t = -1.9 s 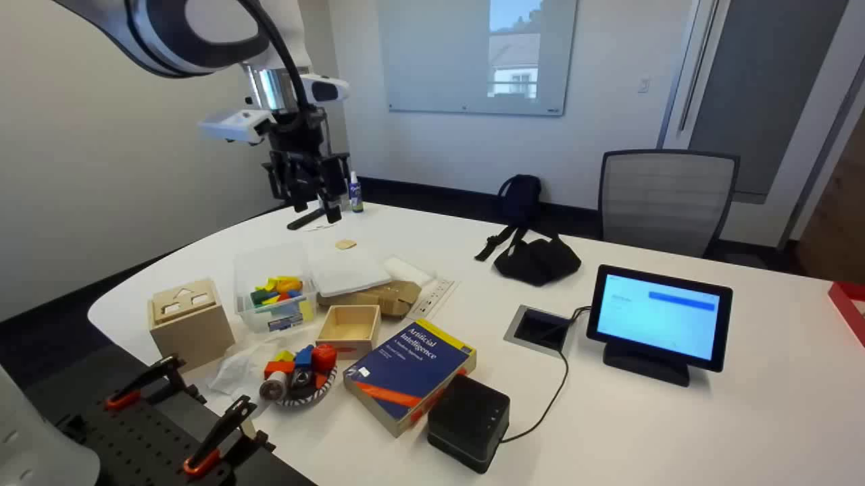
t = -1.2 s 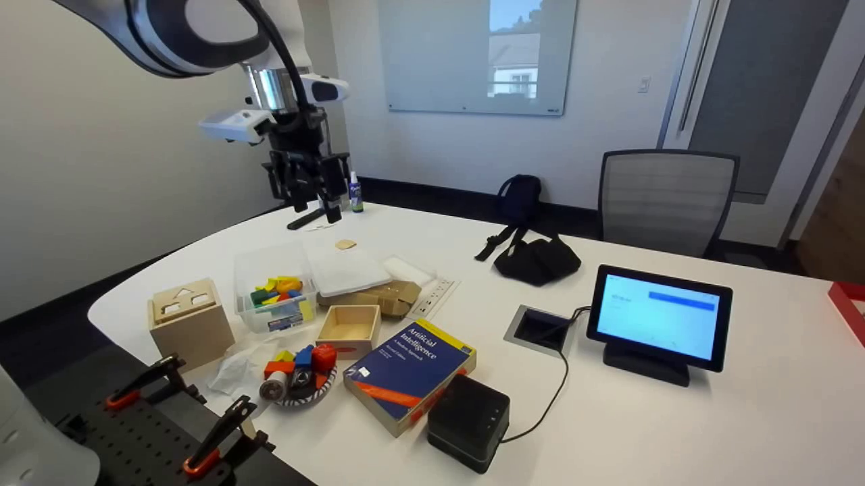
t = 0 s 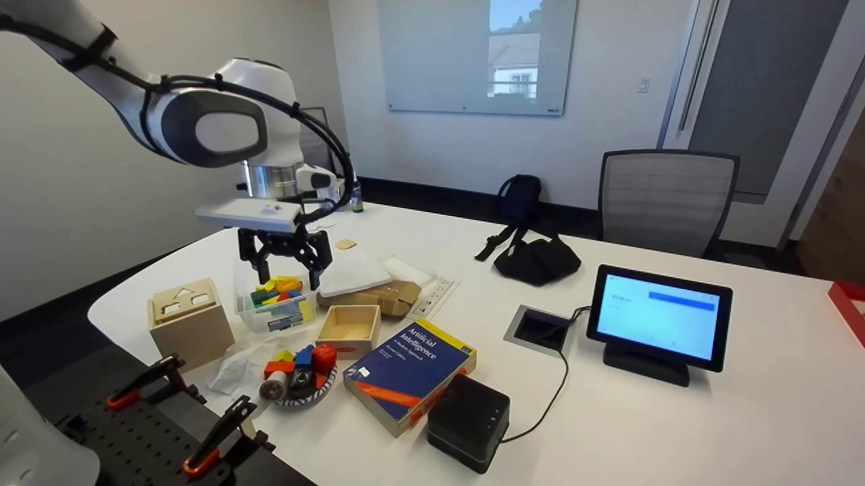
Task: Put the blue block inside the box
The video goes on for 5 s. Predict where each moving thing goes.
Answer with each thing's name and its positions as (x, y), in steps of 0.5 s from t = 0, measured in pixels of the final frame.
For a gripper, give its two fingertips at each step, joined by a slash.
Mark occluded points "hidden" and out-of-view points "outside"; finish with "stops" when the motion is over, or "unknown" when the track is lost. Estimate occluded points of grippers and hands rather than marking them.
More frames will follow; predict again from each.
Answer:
blue block: (304, 359) (304, 359) (304, 359) (304, 359) (304, 359) (304, 359) (301, 359) (299, 359) (300, 361) (303, 356) (300, 338)
gripper: (315, 286)/(269, 282) (317, 320)/(270, 319) (314, 334)/(268, 334) (319, 345)/(275, 344) (323, 358)/(280, 357) (326, 362)/(283, 362) (322, 363)/(279, 363) (318, 364)/(280, 363) (308, 369)/(292, 368) (315, 362)/(300, 362) (308, 339)/(293, 340)

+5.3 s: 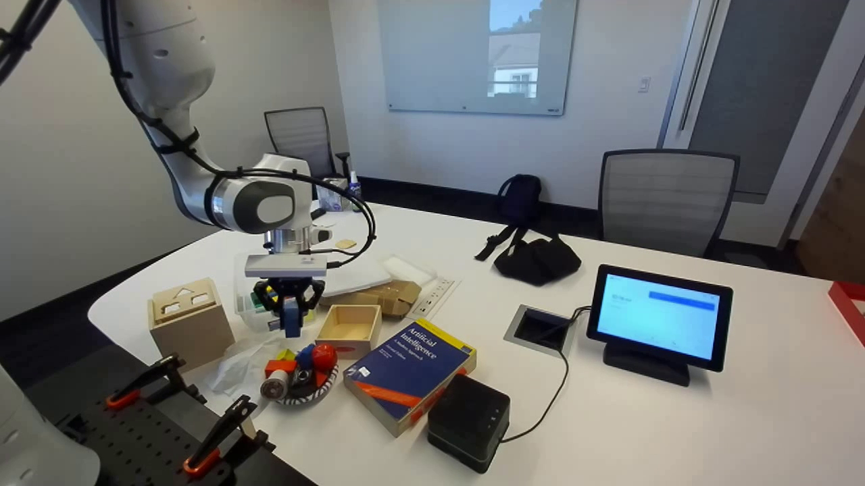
blue block: (292, 319) (266, 305) (239, 293) (214, 283) (199, 286) (191, 294) (192, 290) (196, 289) hidden hidden hidden
gripper: (301, 325)/(286, 326) (281, 305)/(266, 307) (250, 291)/(234, 295) (220, 282)/(205, 286) (209, 281)/(194, 285) (199, 291)/(184, 295) (200, 288)/(184, 291) (203, 286)/(188, 290) (202, 286)/(187, 290) (200, 297)/(185, 301) (205, 300)/(178, 308)

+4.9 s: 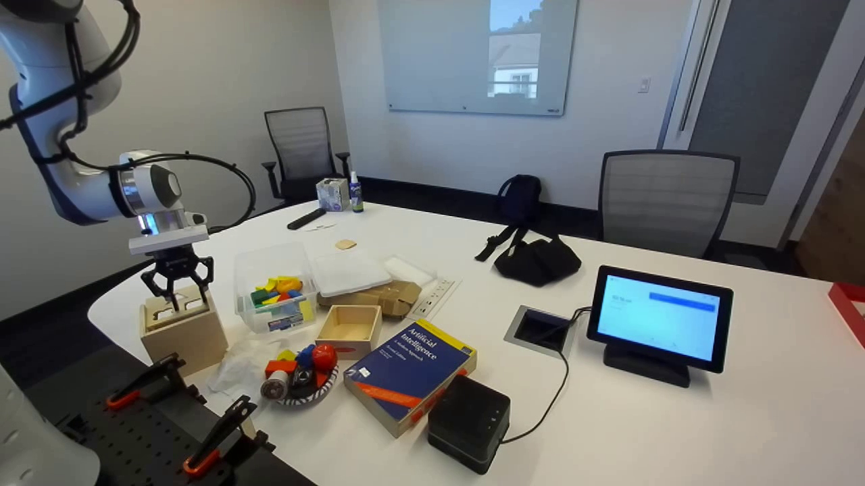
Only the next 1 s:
gripper: (204, 301)/(180, 308) (213, 291)/(171, 304) (222, 272)/(181, 284)

